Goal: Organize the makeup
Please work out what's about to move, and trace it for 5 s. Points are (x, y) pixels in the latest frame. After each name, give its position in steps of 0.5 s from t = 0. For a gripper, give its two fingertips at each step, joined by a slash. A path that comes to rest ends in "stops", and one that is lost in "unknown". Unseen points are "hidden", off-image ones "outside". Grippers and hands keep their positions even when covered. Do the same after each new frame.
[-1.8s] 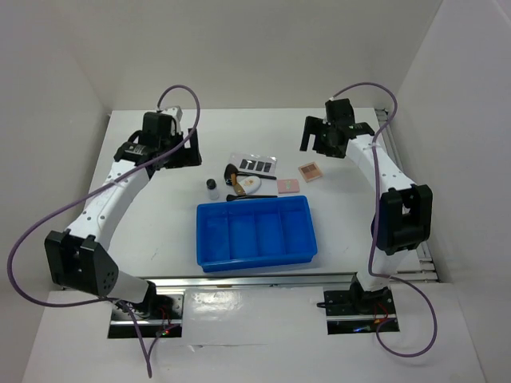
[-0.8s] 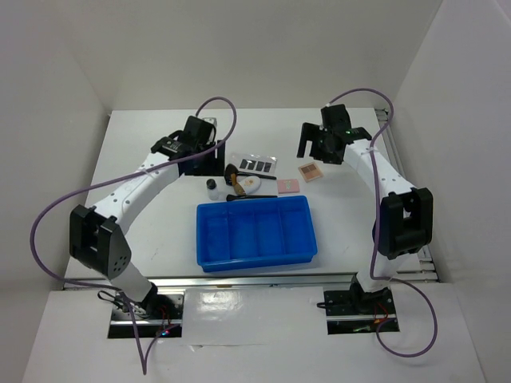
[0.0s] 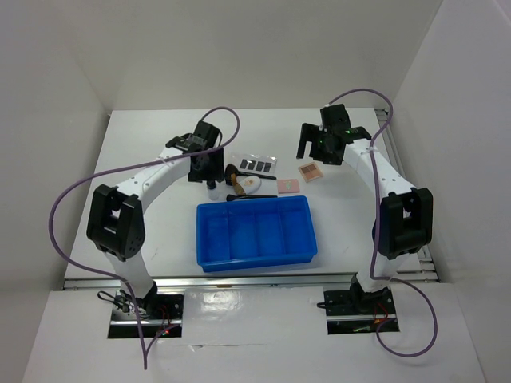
small clear bottle with black cap: (212, 189) (212, 189) (213, 189) (212, 181) (205, 163) (207, 203) (209, 236) stops
robot's left gripper: (202, 181)/(219, 180) (204, 183)/(217, 183) (206, 183)/(216, 183) (208, 179)/(217, 178) (197, 156)/(207, 156) (200, 202)/(210, 204) (203, 226)/(213, 227) (207, 229)/(217, 231) (211, 196)/(232, 199) (236, 181)/(240, 181) (215, 215)/(215, 215)

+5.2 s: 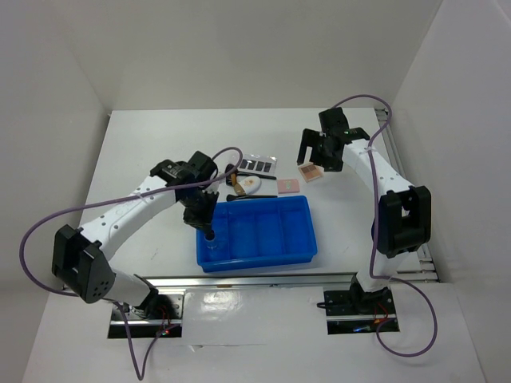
small clear bottle with black cap: (210, 239) (210, 239) (212, 236) (219, 229) (220, 229) (214, 229) (210, 229) stops
white oval bottle with gold cap: (248, 186) (248, 186) (248, 186) (248, 186) (248, 186) (248, 186) (248, 186) (248, 186) (248, 187) (246, 184) (244, 176)
robot's left gripper: (210, 233)/(210, 233) (210, 239)/(210, 239) (210, 238)/(210, 238) (222, 210)/(222, 210) (238, 164)/(250, 166) (241, 174)/(259, 179) (238, 179)/(259, 187) (238, 181)/(257, 189) (241, 183)/(256, 189) (241, 181)/(256, 187) (240, 170)/(255, 177)
robot's right gripper: (299, 163)/(323, 169) (299, 163)/(323, 169) (299, 163)/(323, 169) (299, 164)/(323, 169) (300, 164)/(325, 171) (312, 162)/(337, 170) stops

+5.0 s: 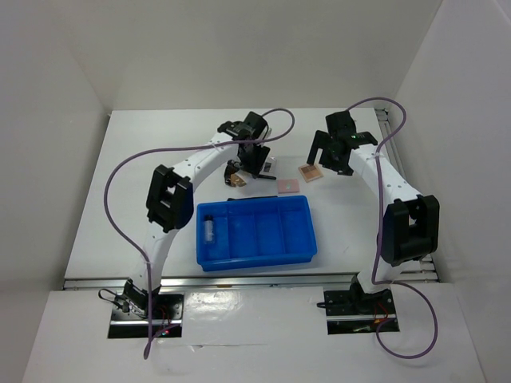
white oval bottle with gold cap: (244, 176) (236, 165) (214, 210) (215, 233) (217, 249) stops
square tan eyeshadow palette: (310, 172) (310, 172) (310, 172) (310, 172) (310, 172) (311, 172) (312, 171) (314, 165) (301, 182) (299, 227) (298, 235)
robot's left gripper: (240, 170)/(255, 177) (232, 160)/(249, 165) (207, 207)/(226, 209) (205, 216)/(231, 219) (206, 191)/(233, 194) (204, 191)/(231, 195) (202, 192)/(229, 196) (203, 188)/(230, 192) (197, 184)/(223, 187) (195, 191)/(221, 195) (193, 197)/(220, 200)
robot's right gripper: (313, 164)/(338, 172) (313, 164)/(338, 172) (311, 164)/(336, 172) (308, 164)/(333, 171) (306, 173)/(330, 173) (300, 175)/(322, 170) (304, 172)/(319, 170) (306, 161)/(324, 160) (290, 184)/(310, 183) (287, 226)/(308, 224) (286, 229)/(310, 227)

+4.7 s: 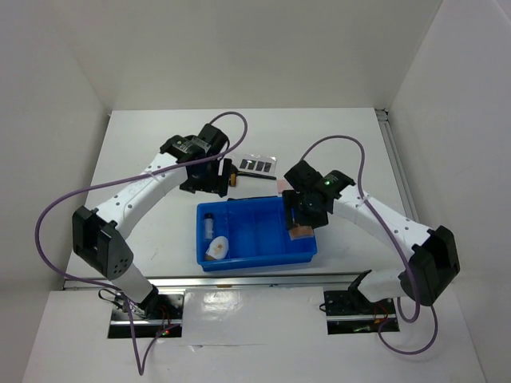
square tan eyeshadow palette: (300, 229) (296, 239) stops
pink compact: (288, 186) (288, 186) (288, 186) (288, 186) (288, 186) (288, 186) (288, 186) (288, 185) (291, 182) (297, 165) (308, 175)
robot's left gripper: (196, 191)/(221, 194) (189, 205)/(215, 208) (184, 222)/(209, 223) (192, 226)/(212, 226) (197, 231)/(211, 231) (199, 230)/(213, 230) (199, 225)/(214, 225) (199, 225)/(214, 226) (198, 224)/(213, 225) (197, 206)/(216, 207) (193, 194)/(213, 195)
robot's right gripper: (289, 228)/(310, 227) (286, 229)/(311, 227) (271, 196)/(285, 195) (253, 195)/(253, 195) (257, 198)/(264, 198) (280, 175)/(304, 177) (276, 181)/(299, 182) (275, 186)/(298, 184) (280, 181)/(299, 180) (285, 165)/(304, 165) (297, 168)/(319, 168)

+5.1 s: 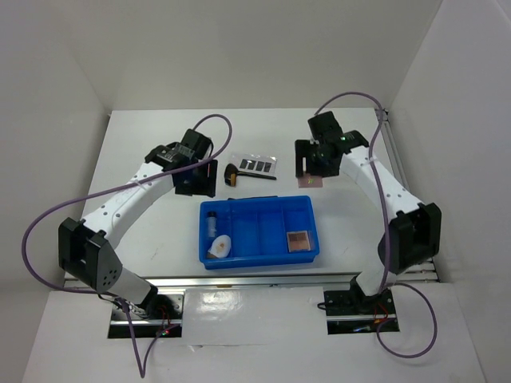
pink compact: (310, 180) (304, 208) (298, 229) (296, 225) stops
small gold and black makeup brush: (231, 180) (231, 180) (231, 180) (231, 180) (231, 180) (231, 180) (231, 180) (233, 192) (236, 214) (240, 232) (243, 235)
large black fan brush: (248, 174) (248, 174) (248, 174) (248, 174) (248, 174) (248, 174) (248, 174) (247, 177) (243, 182) (241, 186) (241, 186)
robot's left gripper: (192, 194)/(212, 195) (192, 194)/(212, 194) (192, 194)/(212, 195) (196, 187)/(217, 188) (219, 171)/(241, 171) (221, 179)/(242, 179) (225, 181)/(238, 181) (221, 169)/(232, 168) (230, 209)/(241, 211) (225, 219)/(249, 226) (195, 188)/(217, 187)
robot's right gripper: (298, 176)/(320, 176) (288, 218)/(309, 214) (287, 223)/(310, 219) (284, 207)/(307, 204) (276, 185)/(300, 183) (281, 185)/(307, 184) (282, 185)/(308, 184) (283, 185)/(309, 184) (285, 185)/(311, 185) (284, 185)/(311, 185) (263, 176)/(277, 177)

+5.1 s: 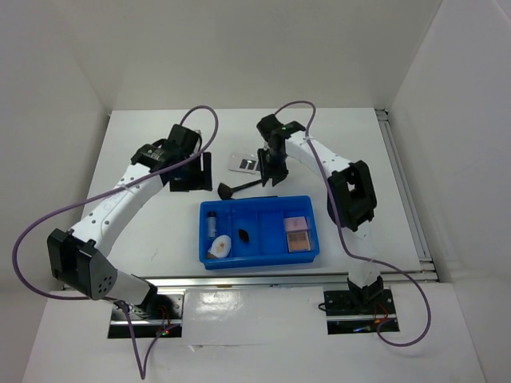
large black fan brush: (241, 186) (241, 186) (241, 186) (241, 186) (241, 186) (240, 185) (239, 184) (251, 187) (252, 187) (259, 182) (277, 175)
slim black makeup brush: (252, 199) (251, 196) (249, 191) (248, 190) (248, 190) (247, 188) (248, 183) (254, 186) (253, 186) (261, 181) (279, 172)
robot's left gripper: (189, 190)/(211, 188) (184, 201)/(205, 199) (182, 202)/(203, 199) (183, 202)/(203, 199) (182, 201)/(203, 199) (177, 200)/(198, 198) stops
robot's right gripper: (264, 185)/(272, 184) (264, 202)/(269, 201) (273, 171)/(277, 172) (261, 173)/(277, 176) (244, 176)/(260, 183) (245, 176)/(258, 184) (252, 170)/(262, 176) (253, 174)/(258, 176) (253, 176)/(255, 177) (256, 172)/(258, 173) (282, 160)/(284, 161)

